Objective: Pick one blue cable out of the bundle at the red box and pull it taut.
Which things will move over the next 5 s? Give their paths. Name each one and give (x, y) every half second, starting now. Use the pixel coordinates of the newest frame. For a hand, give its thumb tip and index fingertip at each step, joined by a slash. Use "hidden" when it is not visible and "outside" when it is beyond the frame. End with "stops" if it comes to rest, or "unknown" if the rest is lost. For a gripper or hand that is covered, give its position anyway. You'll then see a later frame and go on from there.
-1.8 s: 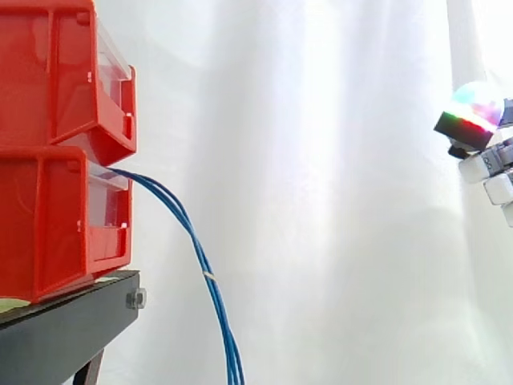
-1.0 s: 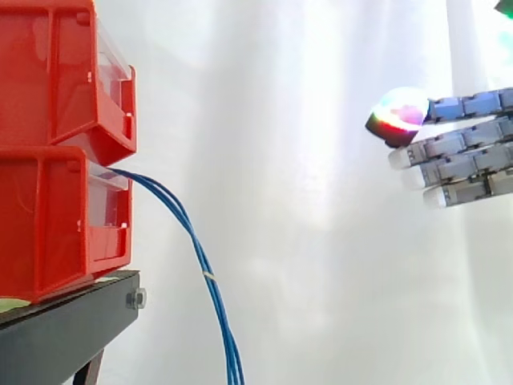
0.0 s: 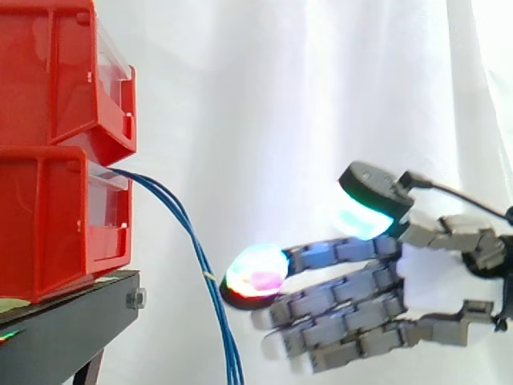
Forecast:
blue cable: (204, 258) (204, 258) (204, 258) (204, 258) (208, 257) (211, 257) (214, 257) (217, 257) (211, 256) (203, 255) (204, 255)
blue cable: (202, 258) (202, 258) (202, 258) (202, 258) (208, 256) (210, 256) (212, 255) (213, 255) (205, 255) (196, 254) (197, 252)
five-fingered robot hand with glowing fingertips: (358, 216)/(254, 274) (300, 271)/(187, 336) (287, 268)/(175, 337) (281, 255)/(186, 316) (271, 242)/(190, 293) (276, 245)/(195, 294) (285, 253)/(200, 300) (295, 261)/(205, 307) (299, 264)/(200, 310) (303, 266)/(192, 312) (300, 265)/(193, 309)

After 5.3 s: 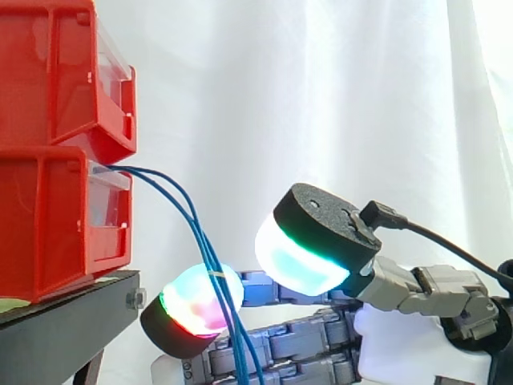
blue cable: (213, 254) (203, 254) (199, 254) (196, 254) (196, 254) (198, 254) (202, 254) (202, 254) (210, 255) (228, 249) (237, 245)
blue cable: (208, 251) (198, 252) (195, 252) (192, 253) (192, 253) (196, 253) (201, 252) (202, 253) (208, 254) (226, 248) (235, 243)
blue cable with yellow tape: (204, 257) (195, 256) (187, 256) (180, 257) (178, 257) (177, 257) (176, 257) (176, 257) (175, 257) (170, 258) (166, 259)
five-fingered robot hand with glowing fingertips: (294, 261)/(200, 303) (287, 270)/(192, 305) (270, 287)/(176, 320) (251, 307)/(159, 340) (246, 308)/(158, 342) (247, 285)/(162, 317) (242, 265)/(163, 283) (240, 288)/(164, 282) (259, 289)/(173, 293) (270, 258)/(189, 276) (267, 224)/(197, 261)

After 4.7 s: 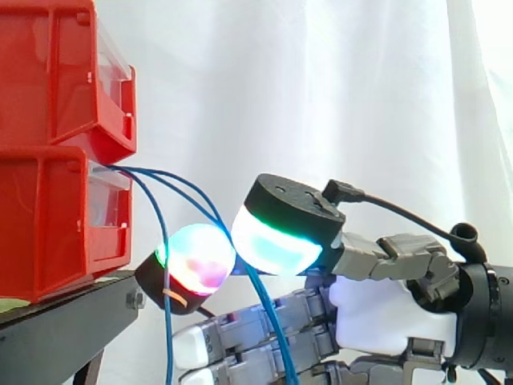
blue cable: (236, 245) (237, 245) (234, 248) (238, 244) (247, 233) (254, 233) (256, 226) (278, 223) (285, 220) (267, 227) (249, 234)
blue cable: (235, 243) (236, 244) (233, 246) (236, 242) (244, 229) (252, 232) (255, 225) (272, 219) (281, 217) (263, 225) (246, 233)
blue cable with yellow tape: (167, 259) (165, 259) (165, 259) (163, 260) (165, 259) (169, 258) (173, 256) (177, 252) stops
five-fingered robot hand with glowing fingertips: (270, 246)/(194, 261) (265, 209)/(199, 261) (274, 281)/(201, 274) (257, 220)/(201, 259) (272, 229)/(207, 240) (269, 215)/(213, 240) (274, 218)/(220, 235) (282, 207)/(219, 229) (276, 176)/(217, 227) (275, 184)/(211, 228) (274, 193)/(207, 237)

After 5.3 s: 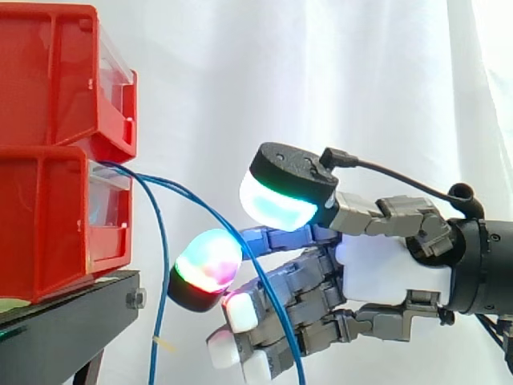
blue cable: (240, 238) (236, 240) (267, 222) (270, 208) (282, 195) (275, 185) (276, 189) (278, 193) (282, 195) (275, 191) (280, 191)
blue cable: (238, 237) (234, 239) (265, 221) (269, 205) (277, 189) (272, 181) (273, 186) (276, 190) (280, 192) (273, 189) (277, 188)
blue cable with yellow tape: (166, 253) (163, 254) (160, 254) (125, 260) (127, 260) (119, 261) (121, 261) (120, 261) (121, 261) (118, 261) (115, 261)
five-fingered robot hand with glowing fingertips: (272, 205)/(207, 261) (270, 214)/(208, 268) (284, 211)/(227, 237) (293, 192)/(224, 211) (282, 183)/(230, 197) (286, 202)/(235, 191) (281, 170)/(236, 196) (281, 170)/(235, 199) (277, 159)/(234, 198) (282, 164)/(237, 197) (290, 133)/(236, 197)

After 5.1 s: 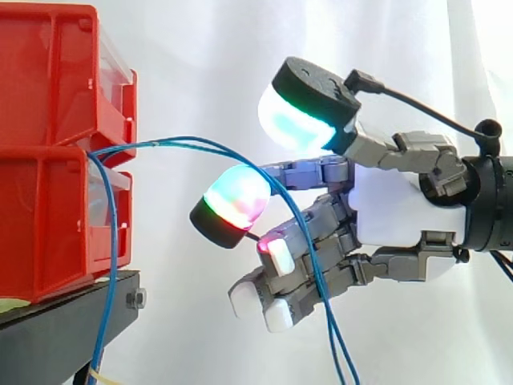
blue cable: (282, 192) (289, 188) (287, 187) (286, 186) (278, 187) (282, 184) (285, 180) (289, 182) (289, 179) (293, 178) (295, 178)
blue cable: (278, 188) (284, 184) (283, 183) (282, 182) (274, 185) (275, 185) (278, 182) (285, 180) (285, 178) (289, 176) (291, 175)
blue cable with yellow tape: (114, 261) (112, 261) (112, 261) (111, 261) (107, 261) (107, 261) (107, 261) (103, 261) (103, 261) (101, 261) (99, 261)
five-fingered robot hand with glowing fingertips: (291, 124)/(236, 197) (289, 175)/(248, 194) (285, 163)/(244, 191) (281, 151)/(241, 187) (299, 168)/(237, 185) (289, 136)/(238, 184) (304, 142)/(239, 182) (316, 164)/(250, 186) (327, 151)/(248, 184) (310, 131)/(254, 182) (304, 145)/(254, 180)

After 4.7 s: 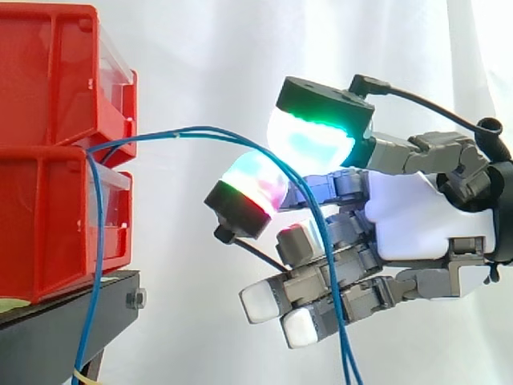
blue cable: (295, 178) (295, 178) (295, 178) (297, 178) (299, 178) (293, 173) (293, 176) (290, 174) (284, 176) (290, 178) (300, 180)
blue cable: (291, 176) (291, 175) (290, 175) (292, 175) (295, 176) (291, 172) (289, 174) (286, 173) (278, 172) (248, 188) (212, 208)
five-fingered robot hand with glowing fingertips: (305, 145)/(256, 180) (303, 145)/(254, 180) (300, 144)/(252, 179) (303, 130)/(251, 179) (310, 109)/(252, 178) (319, 139)/(253, 174) (323, 159)/(248, 173) (320, 148)/(244, 173) (310, 153)/(242, 173) (304, 143)/(242, 174) (300, 128)/(241, 175)

